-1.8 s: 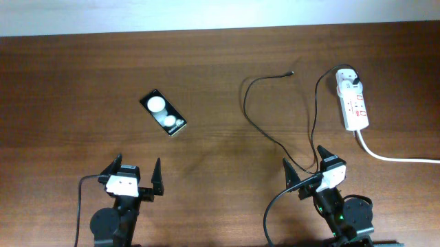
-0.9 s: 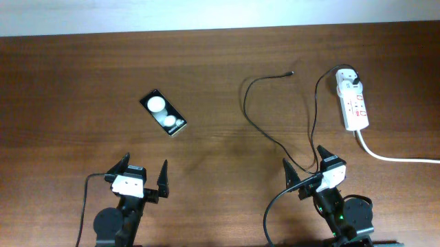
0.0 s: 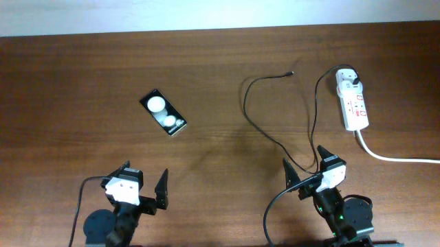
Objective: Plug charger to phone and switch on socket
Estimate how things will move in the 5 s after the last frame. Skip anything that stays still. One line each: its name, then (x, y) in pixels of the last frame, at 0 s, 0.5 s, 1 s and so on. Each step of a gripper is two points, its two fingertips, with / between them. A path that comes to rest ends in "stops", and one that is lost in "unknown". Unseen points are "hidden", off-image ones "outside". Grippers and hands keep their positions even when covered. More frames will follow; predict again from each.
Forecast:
robot's left gripper: (130, 163)/(166, 170) (130, 153)/(166, 157) (150, 167)/(181, 169) (142, 162)/(176, 152) (132, 132)/(170, 119) (130, 129)/(161, 110) (130, 119)/(157, 96) (138, 123)/(164, 102) (143, 116)/(167, 96) (146, 115)/(169, 96) (152, 121)/(177, 106)

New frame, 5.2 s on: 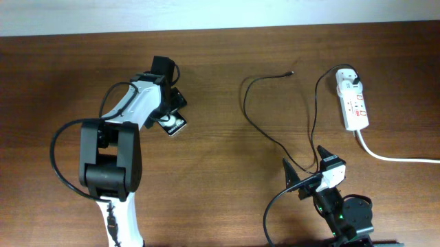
black Galaxy phone: (163, 113) (163, 113) (164, 117) (165, 123) (167, 122) (145, 114) (130, 163) (181, 162) (206, 162) (206, 160) (207, 155)
robot's left gripper: (152, 122)/(176, 106) (151, 120)/(172, 106) (154, 123)/(174, 113) (153, 129)/(180, 118) (159, 130)/(179, 122) (142, 108)/(166, 97) (98, 176)/(129, 162) (177, 166)/(193, 150) (199, 170)/(210, 151) stops
robot's right gripper: (285, 159)/(318, 147) (285, 159)/(318, 147) (285, 159)/(318, 147) (285, 159)/(318, 147) (285, 159)/(318, 147) (285, 159)/(318, 147) (285, 159)/(318, 147) (285, 159)/(318, 147) (285, 159)/(318, 147) (285, 158)/(315, 149) (277, 165)/(295, 162)

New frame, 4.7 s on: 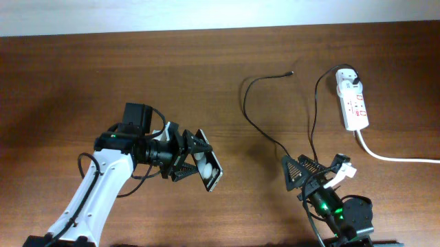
black Galaxy phone: (206, 160) (208, 150) (211, 142) (211, 137) (212, 132) (214, 129) (206, 137) (193, 146) (187, 146) (183, 148) (179, 148)
robot's left gripper: (200, 168)/(210, 149) (199, 150)/(207, 129) (200, 148)/(205, 125) (200, 148)/(205, 125) (200, 137)/(205, 107) (132, 202)/(156, 178) (175, 172)/(174, 146) (177, 156)/(172, 134) (177, 150)/(173, 138) (175, 146)/(173, 138) (174, 142)/(173, 140)
robot's right gripper: (285, 157)/(301, 156) (261, 148)/(281, 148) (206, 145)/(226, 141) (203, 138)/(209, 137) (208, 129)/(208, 129) (226, 128)/(226, 128) (219, 134)/(219, 134) (195, 146)/(196, 146) (193, 146)/(193, 146) (192, 147)/(192, 147) (187, 148)/(188, 148)

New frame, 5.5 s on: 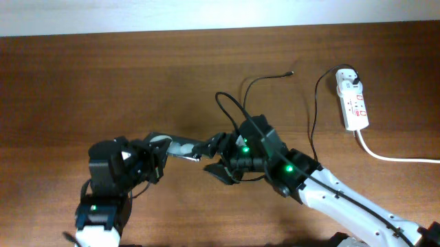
black Galaxy phone: (175, 147) (200, 143) (201, 149) (201, 155) (201, 156) (202, 149) (210, 124) (213, 128) stops
robot's left gripper: (169, 142)/(169, 141) (198, 132)/(198, 132) (202, 141)/(202, 141) (203, 149)/(203, 149) (202, 147)/(202, 147) (205, 137)/(205, 137) (216, 121)/(216, 120) stops
robot's right gripper: (195, 149)/(205, 167) (259, 135)/(277, 157) (270, 141)/(292, 163) (270, 141)/(292, 163) (270, 141)/(292, 163) (271, 141)/(293, 163) (271, 140)/(293, 162) (271, 137)/(293, 158) (270, 153)/(292, 177) (282, 163)/(283, 164) (270, 118)/(272, 121)

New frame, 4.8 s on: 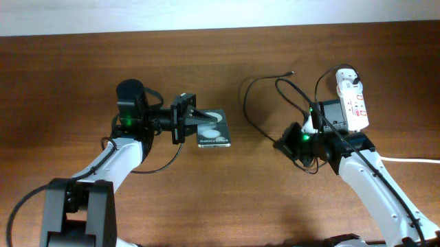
black Galaxy phone: (213, 128) (213, 128) (213, 127) (214, 127) (214, 127) (214, 127) (214, 127) (214, 127) (214, 123) (202, 106) (200, 97)
black charger cable: (292, 123) (292, 123) (292, 123) (292, 123) (293, 125) (300, 132) (301, 132) (303, 134) (315, 134) (309, 142) (293, 153)
robot's left gripper: (216, 123)/(216, 122) (216, 123)/(216, 122) (216, 122)/(216, 121) (216, 122)/(216, 121) (216, 122)/(216, 121) (216, 122)/(216, 121) (216, 122)/(216, 121) (216, 122)/(216, 121) (216, 113)/(216, 112) (212, 106)/(212, 106) (204, 90)/(204, 89)
robot's right gripper: (275, 142)/(275, 142) (268, 105)/(278, 120) (284, 80)/(307, 99) (273, 50)/(300, 65) (267, 72)/(275, 81) (267, 117)/(271, 118) (272, 109)/(286, 112) (272, 110)/(273, 111) (281, 96)/(281, 96) (258, 113)/(258, 113) (226, 140)/(226, 140)

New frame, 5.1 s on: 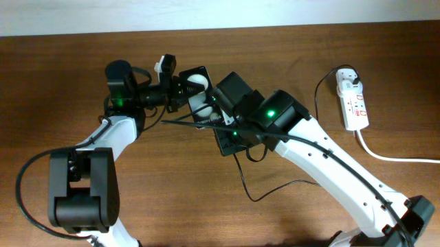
black Galaxy phone: (201, 97) (200, 96) (200, 97) (200, 97) (197, 96) (196, 95) (195, 92) (203, 100) (221, 104) (247, 106) (247, 104)
black charger cable: (290, 155) (286, 154) (286, 154) (286, 154) (284, 152) (283, 151) (283, 150) (280, 152) (284, 154) (294, 155) (292, 154)
robot's left gripper: (204, 90)/(204, 89) (204, 88)/(204, 87) (204, 89)/(204, 88) (204, 90)/(204, 89) (202, 87)/(202, 87) (201, 87)/(201, 87) (201, 85)/(201, 84) (209, 94)/(209, 94) (229, 103)/(229, 103) (250, 98)/(251, 98) (251, 95)/(251, 95)
robot's right gripper: (226, 141)/(226, 141) (219, 143)/(219, 142) (220, 142)/(220, 142) (219, 141)/(219, 141) (216, 138)/(216, 138) (213, 137)/(213, 137) (212, 133)/(213, 133) (210, 133)/(231, 127) (257, 135)/(302, 124) (272, 139)/(317, 129) (295, 142)/(343, 134)

